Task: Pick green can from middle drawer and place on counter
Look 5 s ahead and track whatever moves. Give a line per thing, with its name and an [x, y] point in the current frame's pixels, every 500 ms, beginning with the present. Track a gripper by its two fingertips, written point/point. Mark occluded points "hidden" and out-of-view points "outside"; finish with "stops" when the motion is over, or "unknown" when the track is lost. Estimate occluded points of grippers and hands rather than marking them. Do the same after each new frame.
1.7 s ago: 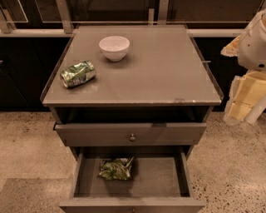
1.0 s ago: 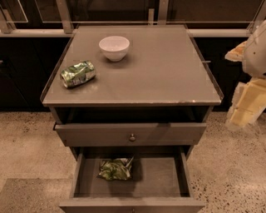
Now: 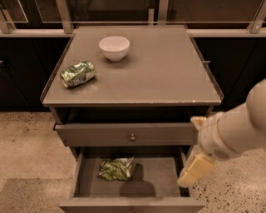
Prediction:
robot gripper: [181, 183]/[192, 119] [173, 189]/[183, 128] [162, 191]/[176, 135] [148, 189]/[168, 140] [139, 184]/[162, 139] [135, 182]/[160, 139] [130, 187]/[155, 145] [122, 192]/[147, 152] [118, 193]/[142, 155] [115, 193]/[138, 157] [114, 189]/[137, 157]

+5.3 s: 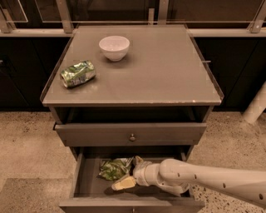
green chip bag: [116, 168] [116, 168] [116, 168] [111, 170] [111, 170] [113, 171] [122, 172] [140, 169] [157, 158] [165, 139] [167, 132]
robot gripper: [113, 187]/[136, 157] [112, 186]/[135, 159] [113, 185]/[133, 161] [117, 178]/[125, 167] [121, 173]/[123, 170] [123, 174]/[126, 170] [131, 174]/[134, 170] [150, 169]/[153, 165] [168, 157]/[171, 151] [175, 136]/[179, 131] [178, 129]/[182, 124]

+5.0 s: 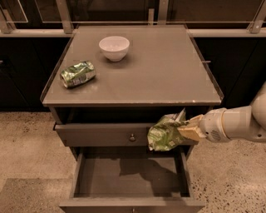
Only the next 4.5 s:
green chip bag: [167, 132] [176, 127] [183, 111] [185, 90] [185, 70] [181, 47] [178, 46] [178, 50] [182, 62] [185, 69]
robot gripper: [178, 129]/[182, 124] [187, 118]/[193, 112] [194, 102]/[199, 96] [195, 80]/[200, 74] [193, 55]/[198, 49] [188, 40]/[192, 34] [185, 35]/[190, 30] [183, 39]/[190, 29] [178, 50]/[197, 23] [175, 57]/[202, 20]

